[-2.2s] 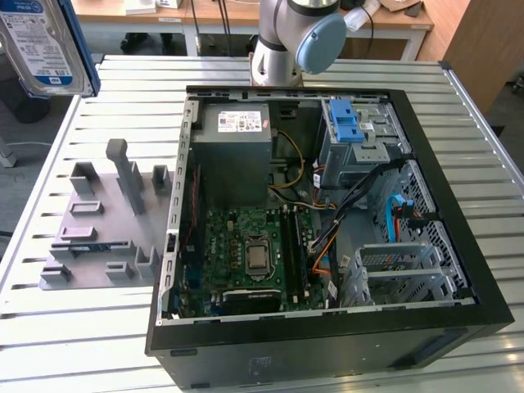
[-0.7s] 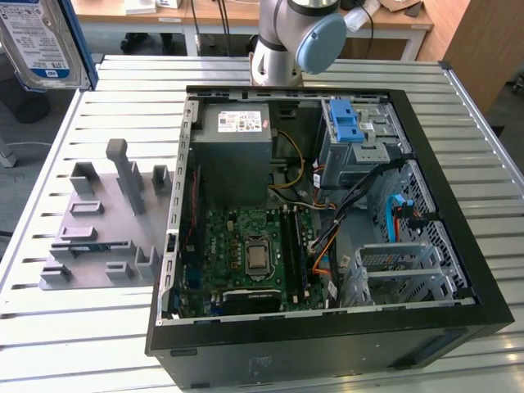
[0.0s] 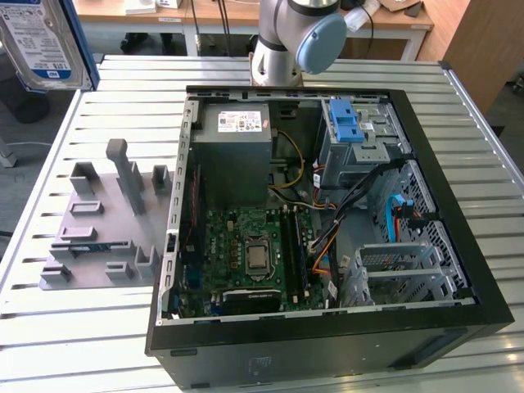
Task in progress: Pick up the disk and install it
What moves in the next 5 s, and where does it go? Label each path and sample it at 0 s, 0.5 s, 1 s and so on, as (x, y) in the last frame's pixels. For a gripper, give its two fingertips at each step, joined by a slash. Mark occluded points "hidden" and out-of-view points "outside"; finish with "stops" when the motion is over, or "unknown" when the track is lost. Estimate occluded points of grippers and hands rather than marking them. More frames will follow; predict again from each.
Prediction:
hard disk in blue caddy: (41, 28) (44, 29) (47, 31) (50, 33) (53, 34) (56, 37) (60, 39) (63, 41) (66, 43) (70, 44) (74, 45)
black robot gripper: outside outside outside outside (2, 7)/(16, 0) (6, 9)/(19, 1) (9, 11)/(22, 2) (12, 13)/(25, 3) (17, 15)/(30, 4) (22, 17)/(35, 6) (27, 18)/(39, 7)

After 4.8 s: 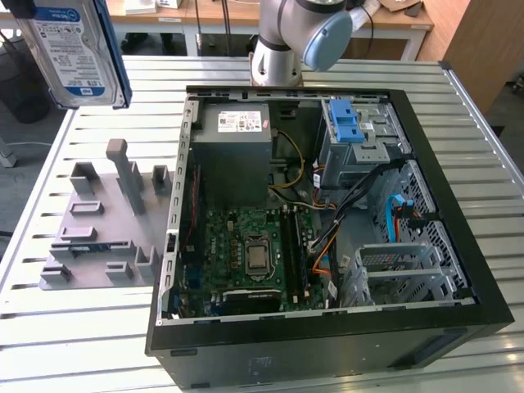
hard disk in blue caddy: (73, 45) (76, 45) (78, 46) (81, 46) (84, 47) (87, 47) (91, 47) (94, 47) (98, 47) (101, 47) (105, 47)
black robot gripper: (25, 18)/(38, 7) (28, 18)/(41, 7) (31, 19)/(44, 7) (34, 19)/(47, 8) (37, 20)/(50, 8) (41, 20)/(53, 8) (45, 20)/(56, 8) (48, 20)/(60, 8) (53, 20)/(64, 8) (57, 20)/(68, 8) (61, 20)/(72, 8)

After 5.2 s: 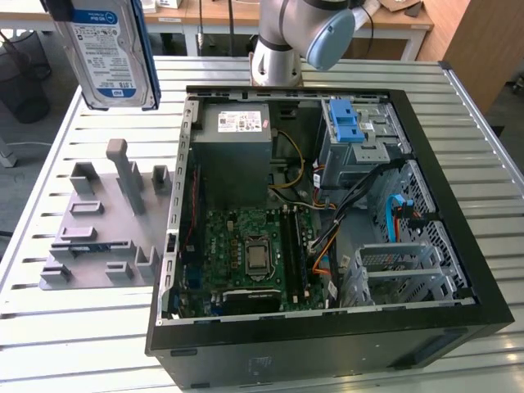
hard disk in blue caddy: (106, 47) (111, 47) (116, 47) (120, 47) (124, 48) (127, 49) (130, 49) (133, 50) (136, 51) (139, 52) (143, 53)
black robot gripper: (63, 20)/(74, 8) (68, 20)/(79, 8) (73, 21)/(84, 8) (79, 21)/(88, 9) (82, 22)/(92, 10) (85, 23)/(95, 11) (89, 24)/(98, 12) (92, 25)/(101, 12) (95, 26)/(104, 14) (99, 27)/(107, 14) (103, 27)/(111, 15)

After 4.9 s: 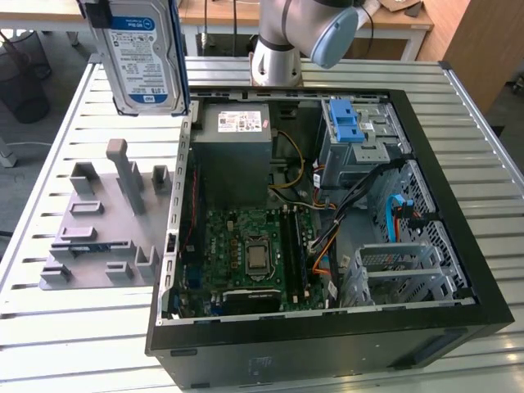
hard disk in blue caddy: (142, 52) (146, 54) (151, 55) (155, 56) (160, 57) (164, 58) (168, 59) (173, 61) (177, 63) (182, 64) (188, 65)
black robot gripper: (102, 27)/(110, 15) (107, 28)/(115, 16) (112, 30)/(119, 17) (117, 31)/(124, 18) (122, 32)/(129, 19) (126, 34)/(134, 21) (131, 35)/(138, 22) (136, 37)/(142, 24) (141, 39)/(147, 26) (147, 40)/(153, 27) (153, 42)/(158, 28)

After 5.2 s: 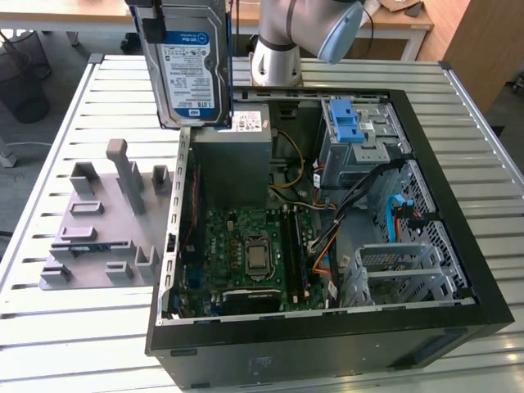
hard disk in blue caddy: (190, 66) (196, 67) (202, 69) (207, 71) (212, 74) (217, 76) (223, 79) (228, 81) (234, 84) (240, 86) (246, 89)
black robot gripper: (156, 43)/(161, 29) (163, 44)/(168, 30) (169, 47)/(173, 33) (174, 49)/(178, 35) (179, 52)/(184, 38) (185, 55)/(189, 40) (192, 58)/(195, 43) (197, 61)/(201, 46) (203, 63)/(206, 48) (209, 66)/(212, 51) (215, 69)/(218, 54)

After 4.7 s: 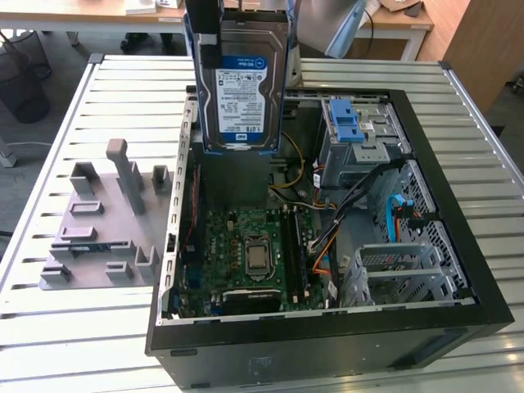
hard disk in blue caddy: (242, 87) (249, 90) (255, 93) (261, 96) (268, 98) (274, 100) (280, 103) (287, 106) (294, 107) (297, 108) (299, 108)
black robot gripper: (211, 67)/(214, 52) (218, 70)/(220, 55) (225, 73)/(227, 58) (232, 76)/(233, 61) (239, 79)/(240, 63) (246, 82)/(247, 66) (253, 85)/(253, 68) (261, 88)/(261, 71) (268, 90)/(267, 74) (271, 91)/(270, 75) (273, 91)/(272, 75)

